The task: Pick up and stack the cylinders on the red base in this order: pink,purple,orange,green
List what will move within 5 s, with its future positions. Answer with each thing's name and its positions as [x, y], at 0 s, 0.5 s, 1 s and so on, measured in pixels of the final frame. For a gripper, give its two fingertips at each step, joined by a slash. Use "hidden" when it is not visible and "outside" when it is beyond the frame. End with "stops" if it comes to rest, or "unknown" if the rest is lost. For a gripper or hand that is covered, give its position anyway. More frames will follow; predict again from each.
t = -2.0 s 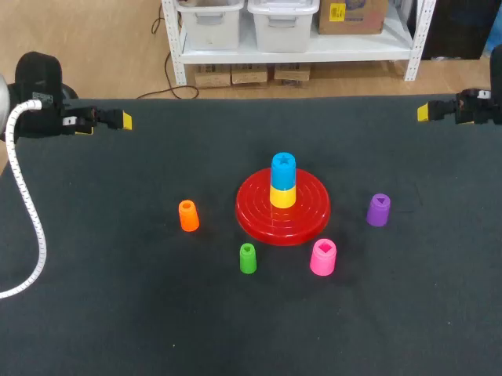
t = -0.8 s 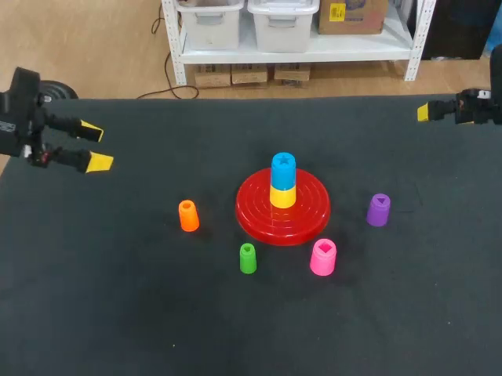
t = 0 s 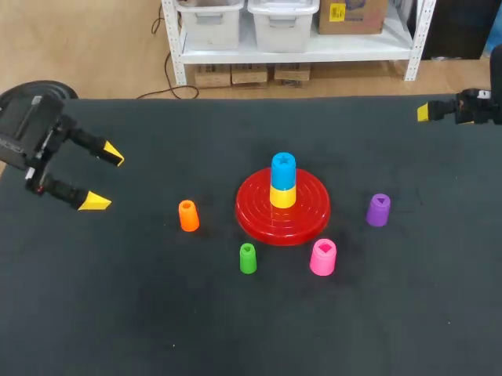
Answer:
left gripper: [110, 205]/[122, 163] [122, 211]/[128, 169] stops
right gripper: [417, 117]/[418, 113] [417, 117]/[418, 113] [417, 117]/[418, 113] [415, 117]/[416, 114] [363, 151]/[362, 147] [347, 173]/[350, 168] [332, 206]/[343, 194] [318, 245]/[339, 222] [307, 268]/[340, 233] [309, 273]/[345, 237] [312, 278]/[347, 242]

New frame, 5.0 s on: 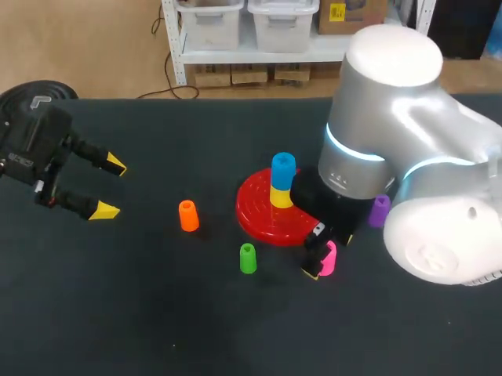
pink cylinder: [323, 257] [323, 257] [323, 257] [324, 257] [326, 245] [324, 213] [317, 177] [303, 155] [290, 150] [285, 151] [285, 151]
right gripper: [312, 278]/[347, 242] [307, 275]/[341, 238] [309, 274]/[341, 240] [314, 270]/[340, 244] [319, 254]/[338, 236] [317, 223]/[335, 203] [311, 188]/[328, 166] [298, 166]/[314, 144] [285, 160]/[301, 138] [280, 162]/[296, 139] [279, 162]/[295, 139]

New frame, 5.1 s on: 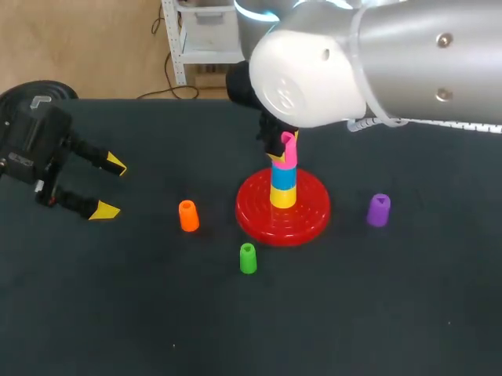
purple cylinder: [378, 210] [378, 210] [378, 210] [378, 210] [378, 210] [378, 210] [378, 210] [378, 210] [378, 210] [376, 206] [374, 199]
right gripper: [279, 161]/[295, 139] [280, 162]/[296, 139] [278, 162]/[296, 138] [303, 164]/[334, 133] [331, 173]/[371, 140] [353, 193]/[394, 163] [370, 210]/[412, 184] [367, 216]/[408, 190] [364, 222]/[405, 196] [364, 219]/[399, 196] [365, 210]/[393, 191]

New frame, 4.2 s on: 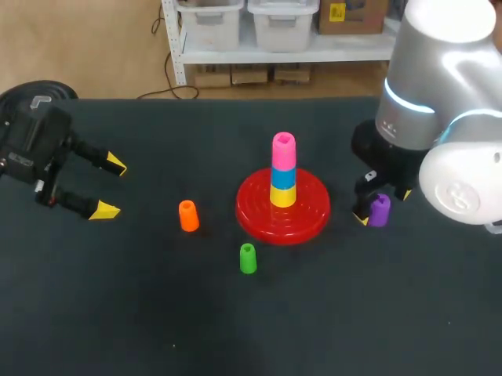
purple cylinder: [378, 210] [375, 203] [373, 197] [370, 190] [345, 158] [320, 126] [304, 126] [290, 135] [288, 132] [285, 126] [285, 128]
right gripper: [363, 224]/[403, 199] [364, 215]/[397, 194] [365, 207]/[391, 189] [366, 198]/[384, 184] [342, 166]/[360, 151] [317, 134]/[335, 119] [302, 135]/[319, 118] [289, 143]/[304, 125] [287, 141]/[303, 123] [284, 135]/[299, 117] [284, 136]/[298, 120]

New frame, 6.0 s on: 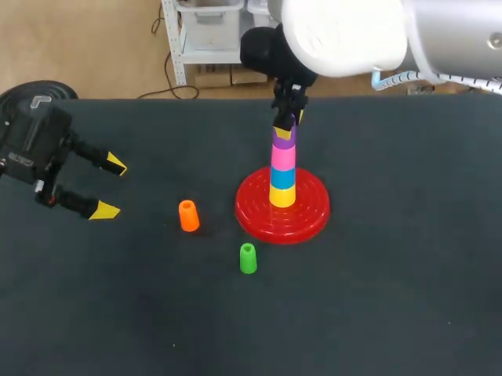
right gripper: [285, 139]/[298, 123] [274, 134]/[301, 104] [264, 129]/[303, 86] [241, 143]/[278, 90] [225, 161]/[254, 108] [218, 164]/[245, 111] [195, 191]/[213, 140] [193, 206]/[208, 157] [192, 222]/[204, 173] [190, 232]/[200, 184] [188, 233]/[196, 185]

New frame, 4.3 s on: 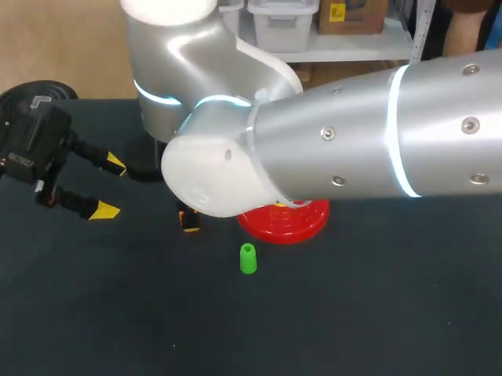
orange cylinder: [188, 215] [188, 215] [188, 215] [188, 215] [188, 215] [189, 216] [190, 217] [191, 202] [200, 155] [224, 111] [262, 98]
right gripper: [191, 231]/[202, 183] [189, 233]/[198, 185] [187, 234]/[195, 187] [187, 236]/[195, 188] [188, 237]/[196, 190] [188, 230]/[194, 196] [188, 223]/[193, 203] [189, 206]/[193, 190] [197, 158]/[201, 144] [222, 111]/[226, 100] [260, 96]/[264, 87]

